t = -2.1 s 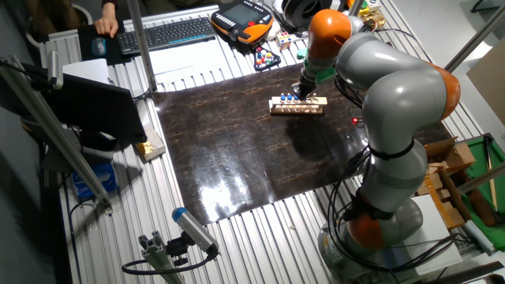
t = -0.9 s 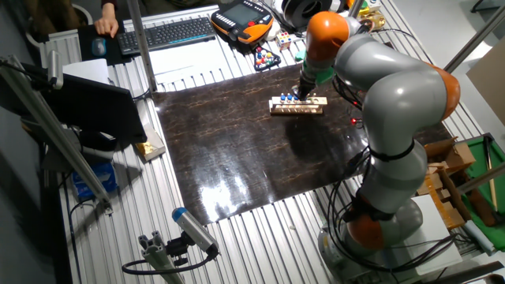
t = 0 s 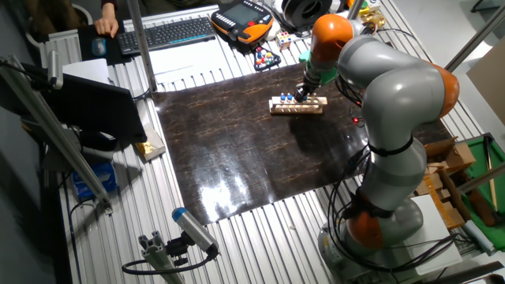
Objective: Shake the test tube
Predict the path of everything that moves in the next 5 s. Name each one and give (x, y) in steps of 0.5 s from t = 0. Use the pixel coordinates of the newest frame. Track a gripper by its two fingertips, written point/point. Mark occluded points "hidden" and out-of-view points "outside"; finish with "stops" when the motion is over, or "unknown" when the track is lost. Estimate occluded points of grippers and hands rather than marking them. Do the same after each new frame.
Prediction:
gripper: (297, 100)/(308, 93) (298, 101)/(308, 94) (298, 102)/(307, 95) (298, 103)/(307, 96) (299, 103)/(306, 98) (300, 102)/(305, 98) (301, 100)/(304, 98) (302, 98)/(305, 96) (304, 97)/(307, 95) (304, 95)/(308, 93) (305, 93)/(308, 91)

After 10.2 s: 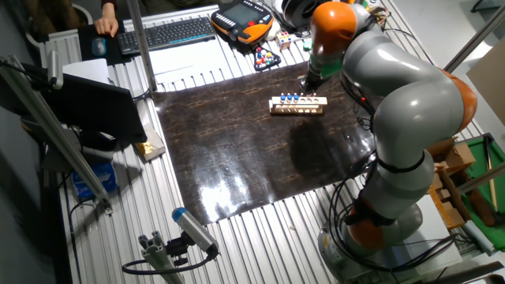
test tube with blue cap: (305, 95) (302, 92) (302, 92) (306, 93) (316, 94) (314, 95) (303, 96) stops
gripper: (309, 91)/(313, 89) (305, 91)/(309, 90) (301, 94)/(305, 93) (307, 92)/(311, 91) (314, 90)/(318, 88) (313, 91)/(317, 88) (305, 94)/(309, 92) (298, 97)/(302, 96) (304, 95)/(308, 94) (316, 90)/(320, 88) (308, 93)/(312, 92)

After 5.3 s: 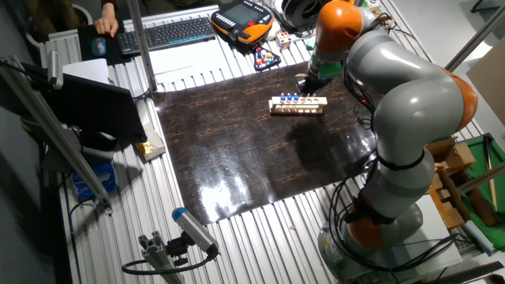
test tube with blue cap: (302, 95) (308, 94) (314, 94) (314, 96) (304, 100) (308, 100) (312, 100) (319, 98) (314, 97) (305, 96) (316, 95)
gripper: (304, 94)/(308, 93) (301, 95)/(305, 95) (312, 92)/(316, 91) (314, 91)/(318, 90) (303, 98)/(307, 97) (299, 99)/(303, 99) (309, 98)/(313, 97) (321, 93)/(325, 90) (311, 94)/(316, 93) (304, 95)/(309, 95) (314, 95)/(319, 93)

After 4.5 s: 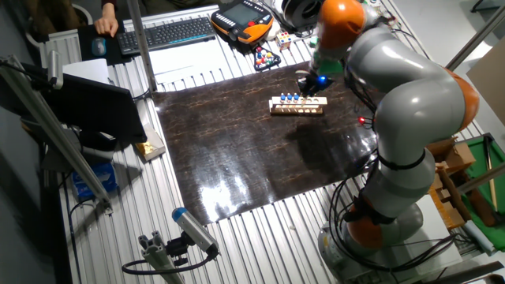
test tube with blue cap: (305, 96) (316, 95) (323, 95) (321, 93) (316, 92) (309, 92) (308, 92) (305, 92) (304, 93) stops
gripper: (304, 95)/(309, 95) (315, 94)/(320, 93) (322, 91)/(326, 89) (319, 90)/(324, 89) (315, 89)/(319, 88) (311, 89)/(315, 88) (309, 90)/(314, 89) (306, 91)/(311, 90) (305, 92)/(309, 91) stops

